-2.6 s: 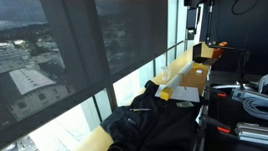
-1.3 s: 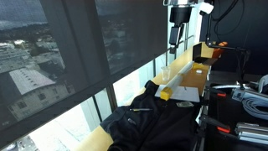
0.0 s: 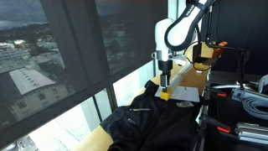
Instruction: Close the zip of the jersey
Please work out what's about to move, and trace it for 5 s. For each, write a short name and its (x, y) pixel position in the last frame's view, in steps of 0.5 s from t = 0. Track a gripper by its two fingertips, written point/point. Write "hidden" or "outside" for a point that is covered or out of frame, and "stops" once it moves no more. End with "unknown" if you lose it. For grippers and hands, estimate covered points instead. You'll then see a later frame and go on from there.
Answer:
gripper: (168, 85)/(165, 92) (168, 91)/(166, 99) (167, 96)/(165, 104) (167, 98)/(165, 106) (166, 99)/(164, 107) (166, 101)/(163, 109) (165, 101)/(163, 110) (166, 103)/(163, 112) (166, 105)/(164, 114) (165, 106)/(163, 113) (164, 108)/(163, 110)

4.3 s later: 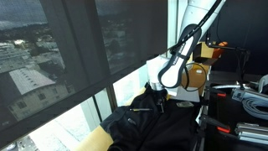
gripper: (166, 106)/(164, 114) (164, 107)/(163, 112) (164, 108)/(164, 108) (164, 105)/(163, 108) (164, 100)/(162, 108) (167, 101)/(165, 110) (168, 104)/(167, 108) (166, 104)/(166, 106) (166, 102)/(165, 109) (167, 101)/(165, 110) (167, 105)/(167, 109)

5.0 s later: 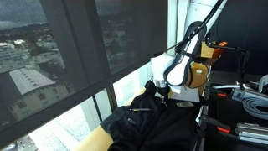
zip slider: (165, 107) (165, 107) (163, 108) (162, 112) (159, 117) (156, 121) (150, 127) (145, 133) (139, 145) hidden hidden
gripper: (167, 105)/(167, 109) (167, 106)/(167, 107) (166, 107)/(166, 107) (164, 110)/(164, 110) (160, 114)/(160, 114) (158, 115)/(158, 115) (152, 120)/(152, 120) (147, 124)/(147, 125) (141, 133)/(141, 134) (135, 142)/(135, 142) (130, 149)/(130, 149)

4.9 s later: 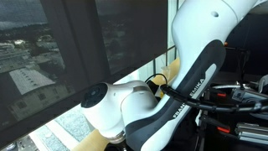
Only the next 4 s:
gripper: (131, 147)/(131, 148) outside outside (118, 128)/(117, 149) (137, 104)/(133, 123) (160, 91)/(157, 105) (178, 83)/(178, 93) (178, 81)/(178, 90) (178, 81)/(178, 90)

